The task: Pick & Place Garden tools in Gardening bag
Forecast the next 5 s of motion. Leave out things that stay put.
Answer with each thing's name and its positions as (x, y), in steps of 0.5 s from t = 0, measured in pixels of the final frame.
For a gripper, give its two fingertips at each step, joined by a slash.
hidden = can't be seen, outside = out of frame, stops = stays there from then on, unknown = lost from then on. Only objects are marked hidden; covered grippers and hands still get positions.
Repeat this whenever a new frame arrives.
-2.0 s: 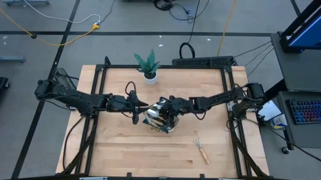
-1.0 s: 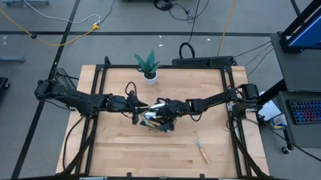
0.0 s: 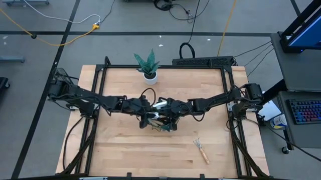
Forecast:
robot's right gripper: (160, 119)/(160, 116) (161, 120)/(160, 116) (162, 129)/(161, 125) (163, 126)/(163, 122) (172, 137)/(171, 134) (183, 143)/(183, 139) (197, 152)/(199, 150) (205, 156)/(208, 154) (205, 157)/(207, 155) (205, 156)/(207, 154) (204, 150)/(205, 149)

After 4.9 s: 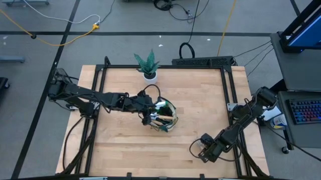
wooden-handled hand rake: (202, 151) (201, 149) (185, 139) (176, 129) (171, 122) (170, 120) (169, 120) (169, 120) (166, 123) (162, 124) (160, 121)
robot's left gripper: (157, 106)/(157, 109) (157, 106)/(157, 109) (157, 106)/(157, 109) (161, 119)/(160, 123) (167, 123)/(166, 126) (169, 120)/(166, 123) (173, 119)/(171, 121) (172, 120)/(171, 121) (170, 121)/(169, 122) (164, 120)/(163, 122) (164, 121)/(163, 123)
robot's right gripper: (204, 151)/(206, 149) (202, 150)/(203, 149) (187, 146)/(187, 144) (175, 135)/(175, 134) (172, 128)/(173, 127) (171, 124)/(172, 124) stops

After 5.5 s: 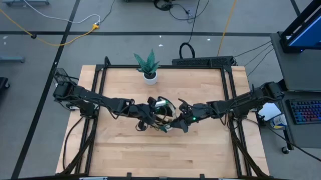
robot's left gripper: (160, 114)/(159, 116) (157, 116)/(155, 118) (158, 113)/(156, 117) (157, 113)/(155, 117) (150, 105)/(150, 107) (138, 97)/(138, 97) (131, 91)/(131, 91) (121, 87)/(121, 87) (107, 82)/(107, 82) (109, 89)/(109, 89) (117, 93)/(117, 93)
robot's right gripper: (170, 125)/(171, 123) (170, 126)/(171, 123) (170, 126)/(171, 123) (170, 126)/(171, 123) (174, 120)/(174, 117) (183, 108)/(182, 107) (187, 100)/(187, 100) (192, 94)/(192, 94) (196, 90)/(196, 90) (199, 88)/(199, 88) (199, 92)/(199, 92)

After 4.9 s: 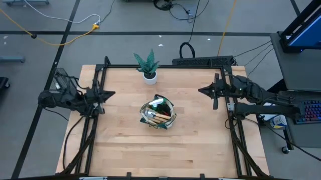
robot's left gripper: (116, 92)/(116, 93) (121, 98)/(121, 98) (124, 101)/(124, 101) (126, 102)/(126, 103) stops
robot's right gripper: (199, 89)/(199, 89) (201, 96)/(201, 96) (201, 103)/(201, 103) (200, 106)/(200, 106) stops

